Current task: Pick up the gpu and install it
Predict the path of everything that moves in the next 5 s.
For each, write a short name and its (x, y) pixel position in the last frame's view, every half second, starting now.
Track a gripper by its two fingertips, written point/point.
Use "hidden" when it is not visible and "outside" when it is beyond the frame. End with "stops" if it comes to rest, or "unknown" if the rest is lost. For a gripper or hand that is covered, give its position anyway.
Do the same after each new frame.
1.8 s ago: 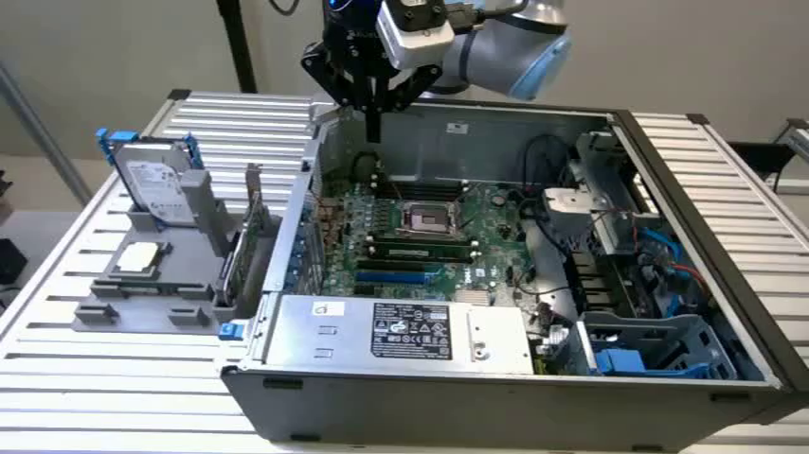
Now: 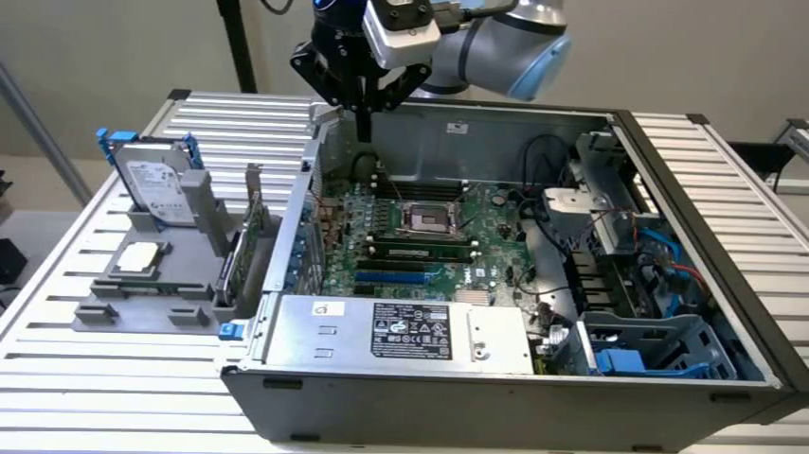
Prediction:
gripper: (362, 136)/(362, 136) (341, 137)/(340, 137) (318, 139)/(318, 139) (296, 143)/(295, 143) (272, 147)/(272, 147) (249, 150)/(249, 150) (227, 151)/(227, 151) (213, 151)/(213, 151) stops

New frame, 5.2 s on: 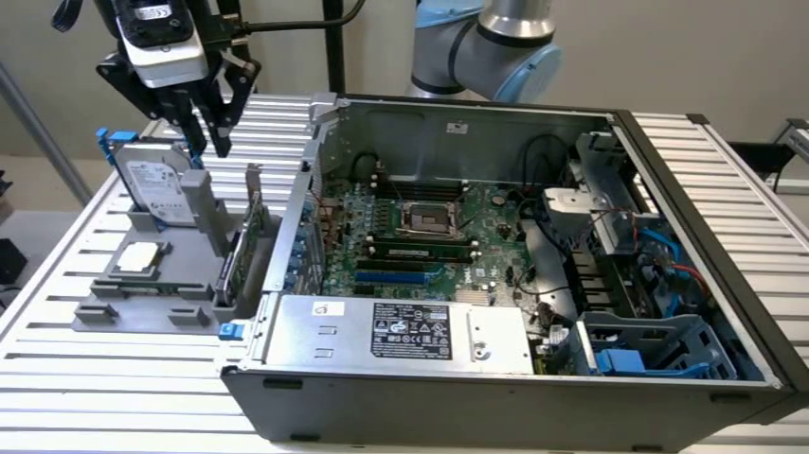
gripper: (223, 152)/(203, 150) (231, 151)/(194, 149) (235, 156)/(192, 153) (236, 164)/(194, 161) (238, 172)/(197, 169) (240, 179)/(199, 176) (243, 186)/(202, 183) (245, 192)/(205, 190) (247, 198)/(208, 196) (249, 204)/(210, 202) (251, 211)/(212, 209)

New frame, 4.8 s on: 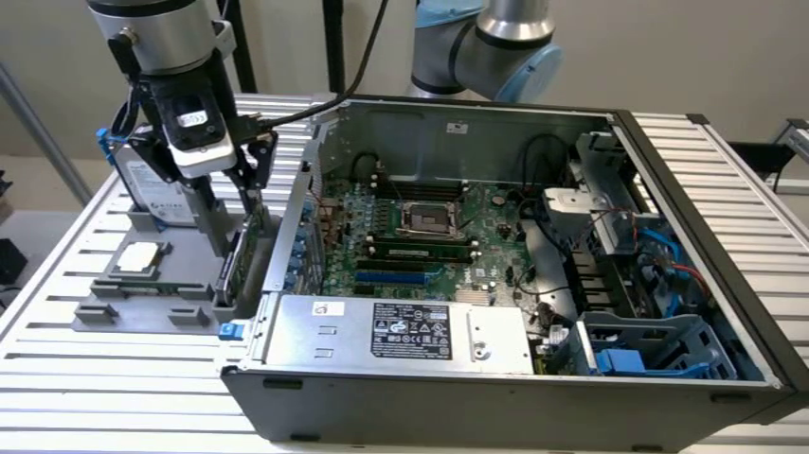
gripper: (250, 208)/(212, 206) (251, 215)/(213, 213) (253, 222)/(215, 220) (254, 228)/(216, 226) (253, 233)/(217, 231) (251, 238)/(214, 236) (252, 243)/(216, 240) stops

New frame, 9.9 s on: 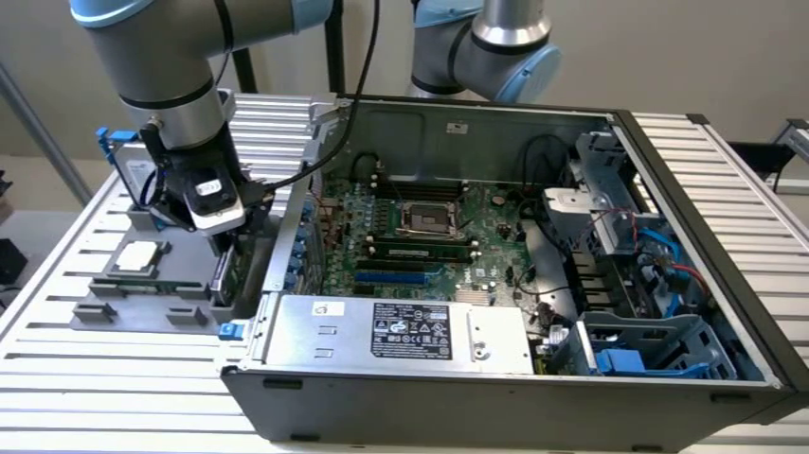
green graphics card: (236, 252) (236, 252) (236, 251) (234, 250) (233, 248) (230, 239) (226, 229) (223, 217) (222, 204) (222, 191) (226, 177)
gripper: (240, 249)/(226, 248) (240, 249)/(226, 248) (240, 249)/(226, 248) (239, 247)/(225, 246) (238, 242)/(224, 242) (235, 234)/(221, 233) (231, 222)/(216, 221) (227, 208)/(212, 207) (225, 193)/(209, 193) (226, 177)/(210, 177) (231, 161)/(214, 160)

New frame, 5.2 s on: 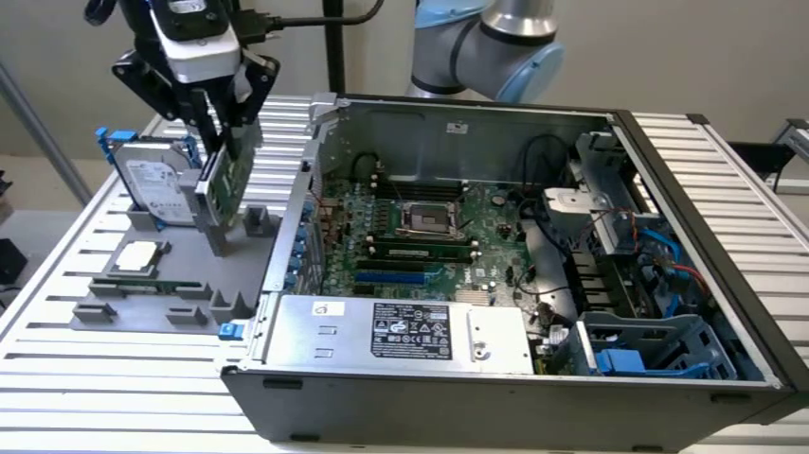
green graphics card: (229, 170) (243, 154) (262, 145) (283, 140) (306, 140) (330, 141) (354, 142) (380, 144) (405, 148) (429, 153) (445, 156)
gripper: (234, 153)/(217, 153) (249, 135)/(231, 134) (268, 122)/(249, 121) (292, 120)/(274, 119) (316, 119)/(298, 118) (340, 120)/(322, 119) (364, 121)/(346, 119) (387, 123)/(370, 122) (411, 127)/(394, 126) (435, 132)/(418, 131) (456, 136)/(439, 135)

